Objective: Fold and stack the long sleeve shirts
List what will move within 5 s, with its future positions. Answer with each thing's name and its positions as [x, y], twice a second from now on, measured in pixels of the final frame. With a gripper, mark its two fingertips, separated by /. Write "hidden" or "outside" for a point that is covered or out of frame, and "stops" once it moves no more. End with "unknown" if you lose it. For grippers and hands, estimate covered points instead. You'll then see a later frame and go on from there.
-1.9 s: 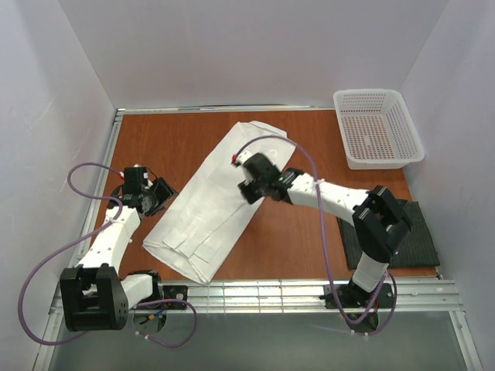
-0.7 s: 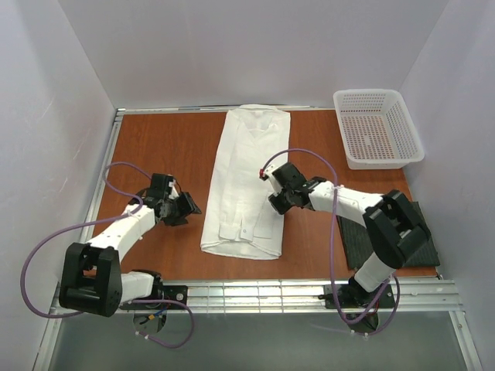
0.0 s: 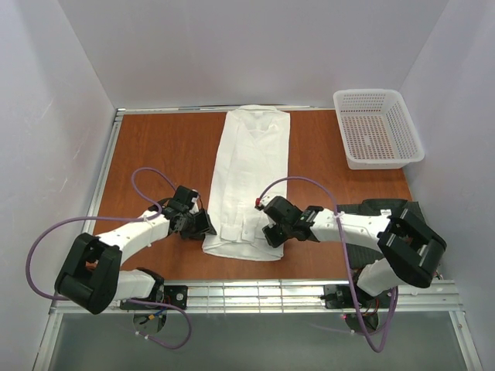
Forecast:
white long sleeve shirt: [248, 185] [252, 189] [252, 189] [252, 194] [256, 172] [255, 158] [255, 156] stops
left gripper: [217, 233]/[205, 238] [220, 239]/[207, 247] [224, 245]/[211, 249] [218, 252]/[214, 253] [229, 205]/[225, 206] [227, 165]/[224, 167] [227, 156]/[222, 158] [227, 146]/[221, 149] [226, 141]/[219, 145] [228, 164]/[222, 169] [230, 180]/[224, 186]
right gripper: [263, 230]/[274, 247] [278, 233]/[282, 250] [275, 243]/[274, 249] [282, 250]/[282, 255] [289, 206]/[288, 210] [287, 168]/[286, 172] [286, 156]/[285, 160] [285, 144]/[284, 148] [278, 150]/[279, 155] [273, 172]/[275, 179] [269, 166]/[272, 174]

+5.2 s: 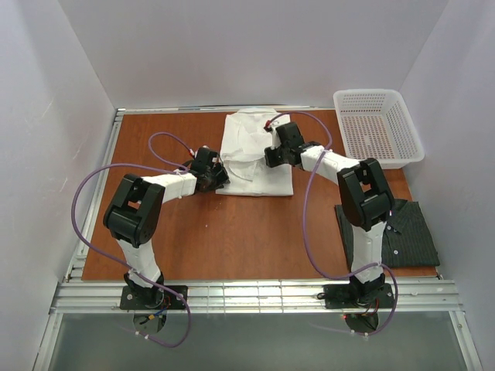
white long sleeve shirt: [255, 153] [255, 153] [255, 153] [254, 154] [254, 154] [249, 161] [239, 172] [239, 178] [240, 179] [238, 181] [235, 182]
left gripper: [230, 182]/[224, 187] [230, 182]/[224, 187] [230, 182]/[224, 187] [230, 181]/[220, 188] [229, 177]/[220, 183] [222, 191]/[215, 196] [216, 201]/[205, 208] [212, 213]/[202, 220] [229, 215]/[224, 220] [230, 224]/[226, 227] [222, 225]/[218, 228]
right gripper: [266, 158]/[270, 166] [253, 163]/[257, 170] [241, 168]/[244, 174] [278, 136]/[282, 144] [275, 185]/[274, 189] [269, 195]/[270, 199] [263, 197]/[266, 201] [270, 213]/[270, 217] [249, 218]/[250, 222] [254, 227]/[256, 231] [270, 227]/[272, 230]

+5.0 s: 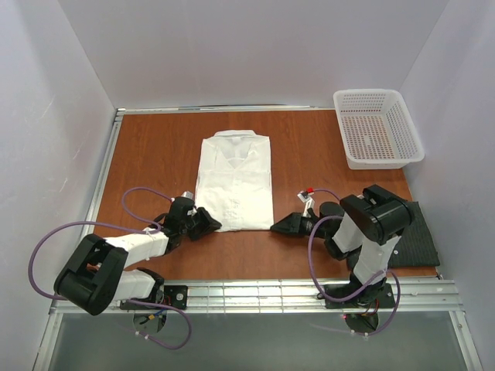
left gripper: [222, 225]/[218, 228] [221, 225]/[217, 228] [219, 224]/[215, 228] [214, 226]/[210, 230] [212, 218]/[207, 222] [216, 175]/[209, 181] [214, 175]/[209, 181] [208, 171]/[204, 177] [210, 171]/[204, 176] [214, 180]/[210, 186] [219, 145]/[217, 152]
right gripper: [270, 227]/[272, 230] [239, 216]/[241, 220] [249, 222]/[252, 226] [261, 221]/[263, 225] [264, 213]/[267, 217] [262, 200]/[265, 204] [264, 208]/[267, 212] [267, 212]/[270, 215] [263, 195]/[266, 199] [259, 177]/[262, 181] [265, 190]/[269, 195]

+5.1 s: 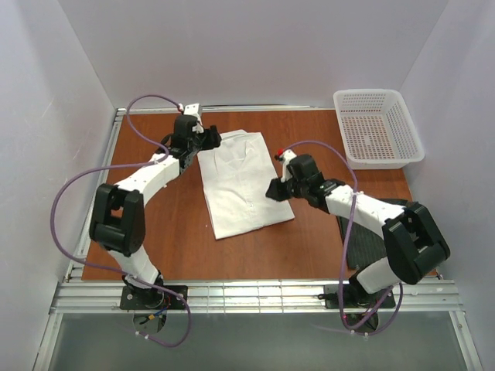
white long sleeve shirt: [243, 185] [238, 183] [232, 183] [227, 186] [227, 186] [229, 188] [230, 189] [233, 192] [234, 196] [247, 196] [259, 194]
left gripper: [220, 138]/[219, 145] [214, 159]/[209, 165] [213, 180]/[204, 184] [247, 210]/[237, 214] [289, 236]/[280, 240] [289, 232]/[281, 236] [289, 228]/[281, 232] [292, 230]/[285, 234] [297, 229]/[291, 235] [257, 203]/[250, 209] [223, 191]/[218, 197]
right gripper: [266, 193]/[270, 198] [267, 199]/[273, 210] [274, 181]/[280, 197] [293, 173]/[295, 189] [312, 185]/[310, 199] [305, 188]/[305, 202] [299, 192]/[300, 205] [291, 189]/[293, 202] [290, 193]/[292, 202] [294, 191]/[295, 196] [297, 182]/[299, 188]

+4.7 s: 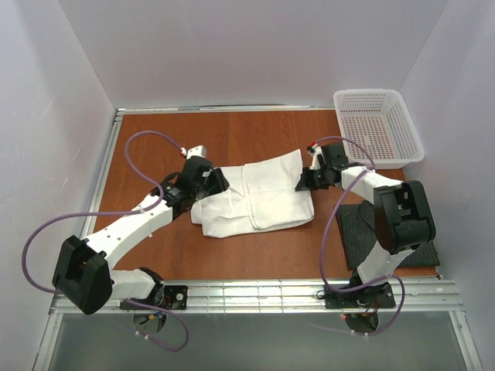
white long sleeve shirt: [255, 195] [261, 194] [266, 193] [256, 196] [249, 196] [247, 198] [245, 199] stops
left gripper: [229, 185]/[222, 191] [220, 195]/[216, 202] [212, 203]/[211, 211] [214, 207]/[214, 213] [215, 213]/[213, 217] [215, 214]/[213, 217] [215, 214]/[213, 218] [214, 215]/[211, 218] [213, 204]/[208, 210] [218, 180]/[210, 188] [222, 173]/[216, 179]
right gripper: [295, 187]/[296, 191] [298, 179]/[300, 186] [296, 170]/[301, 179] [263, 168]/[271, 179] [234, 186]/[240, 194] [224, 199]/[231, 206] [216, 205]/[223, 213] [212, 203]/[220, 213] [221, 203]/[229, 214] [239, 206]/[246, 217] [234, 230]/[240, 234]

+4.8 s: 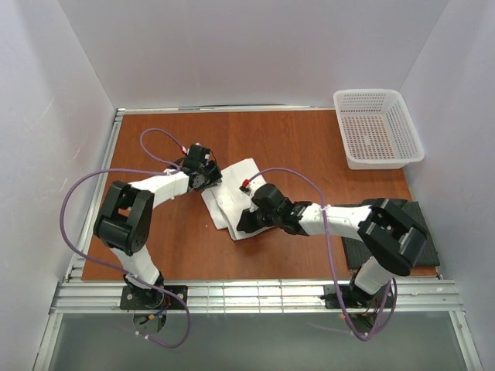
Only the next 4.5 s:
left gripper: [222, 177]/[217, 184] [223, 164]/[216, 170] [226, 185]/[219, 191] [229, 207]/[222, 212] [231, 210]/[224, 216] [230, 187]/[223, 193] [230, 163]/[222, 170] [234, 160]/[223, 168] [234, 195]/[224, 203] [241, 214]/[230, 220]
right gripper: [237, 227]/[244, 233] [227, 234]/[231, 238] [240, 231]/[243, 235] [253, 228]/[256, 232] [260, 216]/[263, 220] [260, 191]/[263, 195] [259, 167]/[262, 170] [262, 171]/[264, 175] [265, 204]/[268, 207] [267, 222]/[269, 226]

